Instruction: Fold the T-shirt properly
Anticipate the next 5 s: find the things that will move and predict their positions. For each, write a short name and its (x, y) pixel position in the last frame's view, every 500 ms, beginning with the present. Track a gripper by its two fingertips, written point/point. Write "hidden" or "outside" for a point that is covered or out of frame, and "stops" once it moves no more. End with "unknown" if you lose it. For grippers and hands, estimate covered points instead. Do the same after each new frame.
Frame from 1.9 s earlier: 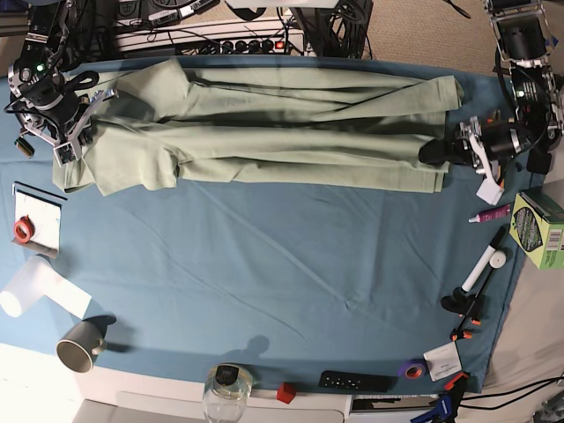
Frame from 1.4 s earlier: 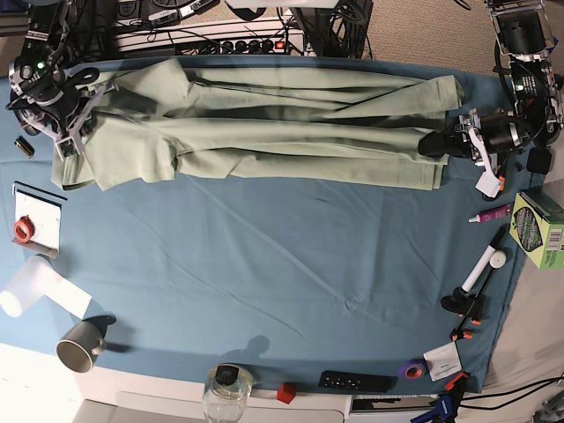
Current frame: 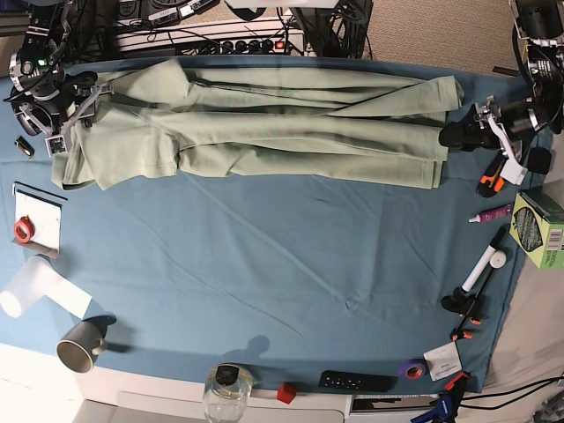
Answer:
light green T-shirt: (252, 124) (252, 124) (252, 124) (252, 124) (250, 123) (231, 118) (202, 119) (192, 120) (187, 121) stops
robot's left gripper: (456, 146)/(444, 144) (442, 141)/(431, 139) (420, 138)/(409, 134) (422, 131)/(411, 127) (416, 122)/(415, 122) (362, 122)/(361, 120) (251, 115)/(249, 113) (223, 137)/(222, 135) (202, 138)/(200, 136) (180, 143)/(179, 140) (180, 142)/(179, 140)
robot's right gripper: (89, 115)/(70, 119) (92, 117)/(72, 121) (92, 117)/(72, 121) (92, 117)/(72, 121) (92, 117)/(72, 121) (95, 121)/(76, 125) (106, 127)/(86, 129) stops

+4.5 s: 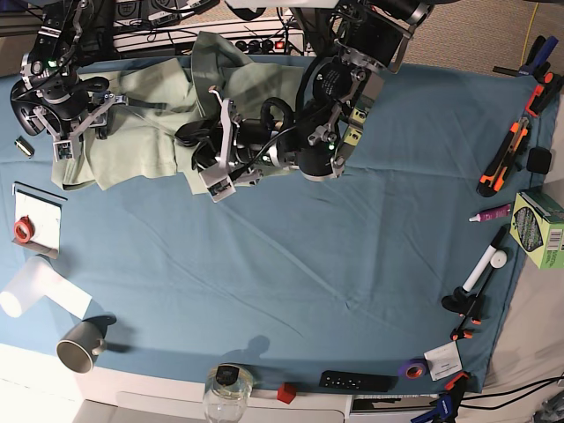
robot's left gripper: (180, 143)/(179, 140) (180, 142)/(179, 140) (187, 157)/(173, 134) (188, 154)/(174, 131) (196, 153)/(182, 129) (205, 151)/(191, 128) (205, 151)/(191, 128) (205, 151)/(191, 128) (205, 151)/(191, 128) (205, 151)/(191, 128) (215, 154)/(201, 129)
robot's right gripper: (106, 127)/(86, 129) (106, 127)/(86, 130) (106, 128)/(86, 130) (78, 136)/(58, 136) (54, 154)/(30, 149) (62, 154)/(49, 144) (79, 159)/(70, 149) (76, 164)/(69, 155) (106, 161)/(97, 155) (117, 166)/(110, 160) (99, 163)/(98, 162)

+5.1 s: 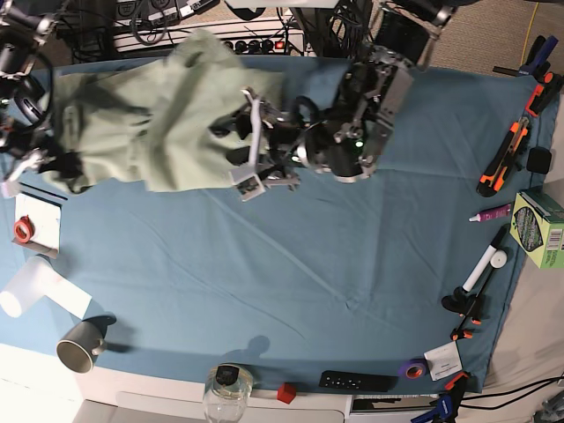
light green T-shirt: (167, 121) (172, 122) (190, 117) (202, 114) (207, 118) (212, 117) (212, 117) (215, 116) (212, 118) stops
robot's left gripper: (227, 158)/(213, 132) (240, 151)/(226, 126) (241, 144)/(228, 118) (241, 144)/(227, 119) (250, 143)/(236, 118) (293, 180)/(287, 173) (318, 187)/(316, 184) (318, 185)/(316, 183) (342, 185)/(333, 176) (375, 178)/(359, 163) (356, 125)/(340, 113)
robot's right gripper: (82, 165)/(81, 165) (110, 161)/(109, 161) (157, 136)/(155, 138) (204, 135)/(201, 136) (215, 166)/(212, 167) (231, 165)/(228, 166) (226, 170)/(222, 171) (254, 173)/(232, 183) (259, 162)/(238, 175) (168, 174)/(166, 175) (93, 187)/(88, 187)

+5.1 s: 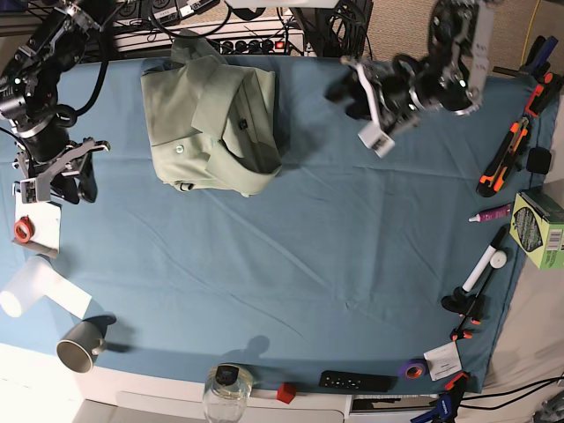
light green T-shirt: (211, 120) (211, 120) (211, 120) (209, 118) (207, 116) (206, 115) (209, 115) (215, 117) (229, 119) (238, 130) (248, 133)
robot's left gripper: (347, 113)/(328, 99) (296, 93)/(274, 77) (265, 92)/(243, 72) (253, 83)/(251, 82) (247, 72)/(245, 71) (247, 72)/(245, 71) (247, 73)/(245, 72) (261, 101)/(260, 99) (292, 133)/(290, 132) (295, 172)/(294, 171) (295, 207)/(294, 206)
robot's right gripper: (97, 189)/(82, 191) (148, 196)/(138, 196) (175, 200)/(165, 201) (172, 199)/(171, 199) (178, 178)/(178, 178) (181, 196)/(169, 196) (195, 184)/(193, 184) (199, 169)/(197, 169) (198, 156)/(197, 156) (196, 147)/(195, 147) (212, 115)/(211, 115)

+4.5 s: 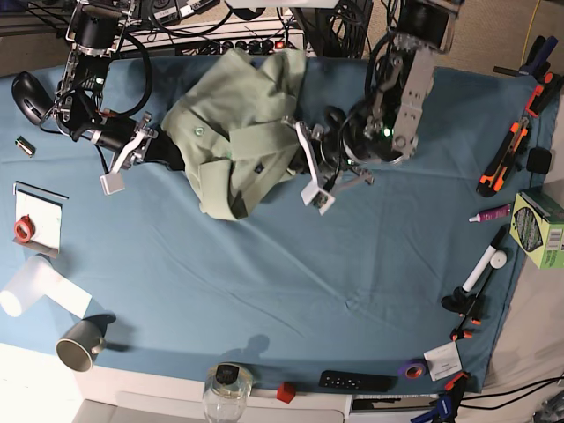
light green T-shirt: (238, 130) (248, 133) (258, 136) stops
robot's left gripper: (295, 172)/(294, 171) (295, 207)/(294, 206) (294, 214)/(292, 213) (294, 214)/(292, 213) (302, 237)/(284, 223) (355, 259)/(341, 252) (400, 144)/(399, 144) (420, 27)/(420, 27) (432, 40)/(432, 40) (417, 46)/(416, 46) (378, 11)/(377, 11)
robot's right gripper: (196, 147)/(195, 147) (212, 115)/(211, 115) (224, 95)/(222, 95) (223, 94)/(221, 94) (214, 115)/(201, 119) (114, 133)/(102, 133) (129, 100)/(129, 100) (146, 51)/(146, 51) (183, 29)/(183, 29) (161, 31)/(160, 31) outside

